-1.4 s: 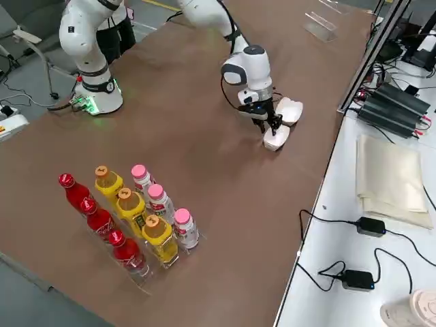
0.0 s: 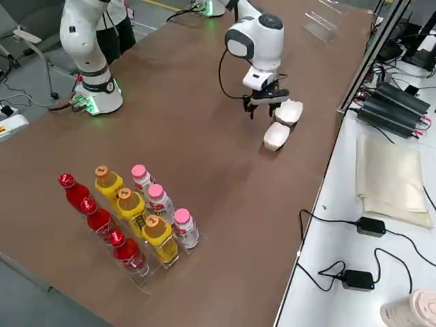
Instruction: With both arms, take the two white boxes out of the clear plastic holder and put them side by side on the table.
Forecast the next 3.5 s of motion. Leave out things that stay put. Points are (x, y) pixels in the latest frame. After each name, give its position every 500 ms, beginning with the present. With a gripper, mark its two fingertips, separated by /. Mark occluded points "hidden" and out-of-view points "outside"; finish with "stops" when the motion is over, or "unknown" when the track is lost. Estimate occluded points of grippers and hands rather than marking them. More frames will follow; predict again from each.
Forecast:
robot's right gripper: (252, 117)/(269, 115) (245, 123)/(263, 114) (245, 123)/(261, 112) (242, 128)/(258, 114) (240, 113)/(256, 97) (236, 82)/(253, 66) (224, 62)/(243, 47) (217, 55)/(237, 40)

